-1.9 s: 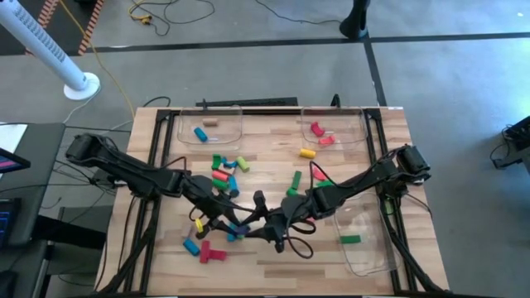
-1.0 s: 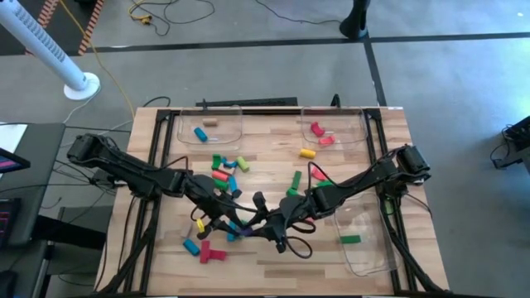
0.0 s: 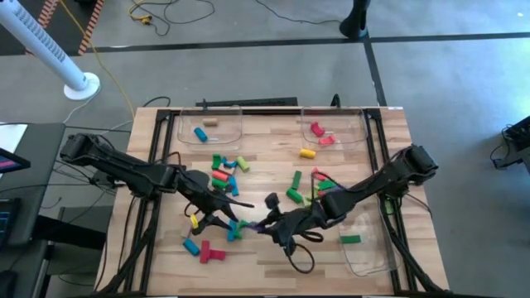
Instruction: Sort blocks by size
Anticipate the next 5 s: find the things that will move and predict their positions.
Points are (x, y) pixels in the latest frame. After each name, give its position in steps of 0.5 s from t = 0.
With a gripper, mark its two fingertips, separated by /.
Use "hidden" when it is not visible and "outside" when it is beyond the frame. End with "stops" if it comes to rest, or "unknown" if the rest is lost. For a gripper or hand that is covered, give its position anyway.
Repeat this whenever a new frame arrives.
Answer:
purple flat block: (256, 228) hidden hidden hidden hidden hidden hidden hidden (356, 230) stops
robot's left gripper: (236, 223)/(232, 229) (213, 218)/(210, 225) (205, 222)/(203, 229) (200, 216)/(198, 223) (200, 216)/(198, 223) (200, 216)/(198, 223) (201, 214)/(199, 221) (207, 199)/(205, 207) stops
robot's right gripper: (259, 231)/(257, 226) (306, 213)/(306, 207) (338, 216)/(339, 211) (353, 220)/(355, 215) (358, 230)/(361, 225) (358, 230)/(362, 223) (358, 230)/(363, 220) (340, 222)/(344, 212) (322, 214)/(324, 203) (313, 204)/(315, 193) (308, 204)/(310, 193)

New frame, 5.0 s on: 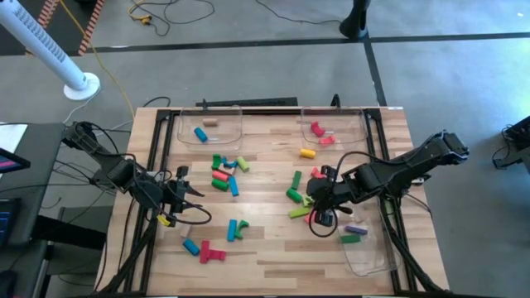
green cylinder block: (294, 195) (294, 195) (294, 195) hidden hidden hidden hidden hidden hidden (248, 215) (247, 216)
robot's left gripper: (204, 197)/(202, 205) (204, 197)/(202, 205) (204, 197)/(202, 205) (204, 197)/(203, 205) (204, 198)/(203, 205) (205, 198)/(204, 206) (205, 198)/(204, 206) (210, 197)/(208, 204) (223, 190)/(222, 198) (230, 197)/(226, 209) (242, 205)/(238, 215)
robot's right gripper: (308, 204)/(310, 193) (302, 205)/(304, 194) (296, 204)/(299, 192) (295, 192)/(300, 183) (296, 198)/(301, 190) (294, 200)/(299, 191) (296, 201)/(300, 192) (294, 203)/(297, 196) (283, 207)/(285, 199) (256, 217)/(257, 208) (251, 223)/(250, 214)

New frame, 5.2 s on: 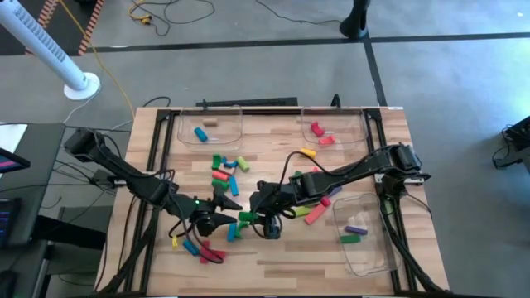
green cylinder block: (247, 217) (243, 214) (243, 214) (243, 213) (243, 213) (243, 213) (243, 213) (243, 213) (243, 213) (236, 196) (220, 152)
robot's left gripper: (242, 210)/(237, 220) (242, 212)/(238, 222) (250, 217)/(245, 225) (245, 220)/(242, 225) (245, 216)/(241, 222) (245, 210)/(241, 218) (244, 212)/(242, 217) (244, 213)/(241, 220) (244, 214)/(241, 219) (238, 196)/(236, 201) (217, 143)/(218, 150)
robot's right gripper: (251, 223)/(250, 214) (247, 221)/(246, 212) (246, 220)/(245, 210) (247, 220)/(246, 210) (247, 219)/(246, 210) (246, 219)/(245, 210) (244, 219)/(243, 210) (244, 219)/(243, 210) (244, 219)/(243, 210) (255, 213)/(255, 198) (263, 217)/(263, 203)

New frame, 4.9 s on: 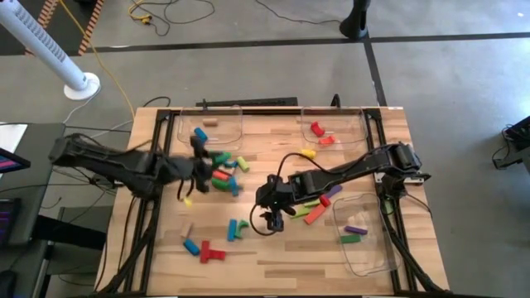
green cylinder block: (222, 158) (210, 130) hidden (210, 128) stops
robot's left gripper: (222, 152)/(222, 159) (209, 126)/(211, 132) (204, 123)/(207, 128) (204, 125)/(208, 131) (202, 116)/(208, 124) (211, 140)/(213, 151) (210, 183)/(208, 194) (207, 211)/(202, 223) (207, 234)/(202, 246) (210, 246)/(205, 259) (212, 249)/(208, 262)
robot's right gripper: (262, 216)/(262, 201) (264, 224)/(264, 209) (267, 233)/(266, 217) stops

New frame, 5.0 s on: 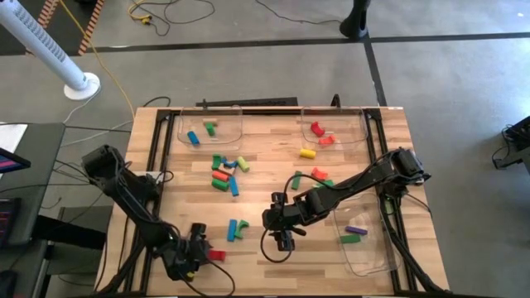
red arch block: (217, 255) (217, 255) (218, 255) (219, 255) (219, 255) (220, 255) (220, 254) (221, 246) (225, 220) (233, 201) (237, 198)
robot's left gripper: (212, 249)/(208, 262) (210, 245)/(208, 257) (212, 247)/(210, 255) (213, 247)/(211, 256) (216, 245)/(211, 256) (218, 246)/(212, 257) (217, 251)/(213, 258) (217, 242)/(214, 249) (221, 216)/(219, 224) (232, 194)/(230, 201) (233, 193)/(229, 200)
robot's right gripper: (270, 235)/(268, 219) (269, 235)/(267, 220) (269, 236)/(267, 220) (268, 238)/(267, 222) (268, 238)/(267, 222) (268, 238)/(266, 222) (267, 239)/(266, 223) (267, 239)/(266, 223) (261, 235)/(256, 219) (261, 204)/(257, 192) (254, 194)/(250, 183)

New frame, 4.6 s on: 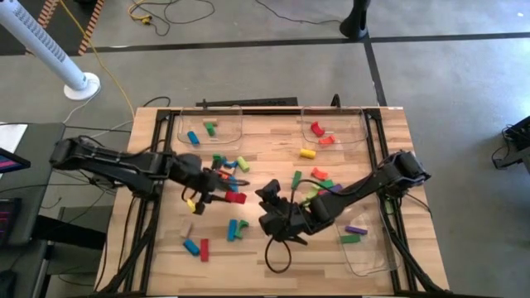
red arch block: (235, 197) (237, 198) (240, 199) (242, 200) (242, 200) (242, 199) (253, 196) (273, 172) hidden hidden (328, 127)
robot's left gripper: (233, 193)/(231, 201) (233, 194)/(229, 201) (238, 199)/(233, 205) (241, 197)/(237, 204) (240, 198)/(236, 204) (241, 197)/(236, 204) (238, 187)/(233, 197) (221, 185)/(217, 195) (223, 197)/(219, 208) (229, 208)/(224, 219) (231, 208)/(227, 219)
robot's right gripper: (261, 202)/(256, 191) (251, 193)/(247, 182) (249, 204)/(243, 193) (248, 206)/(242, 196) (247, 204)/(243, 198) (247, 202)/(244, 195) (259, 197)/(256, 190) (277, 175)/(276, 167) (291, 144)/(291, 136) (309, 122)/(313, 114) (327, 130)/(332, 123)

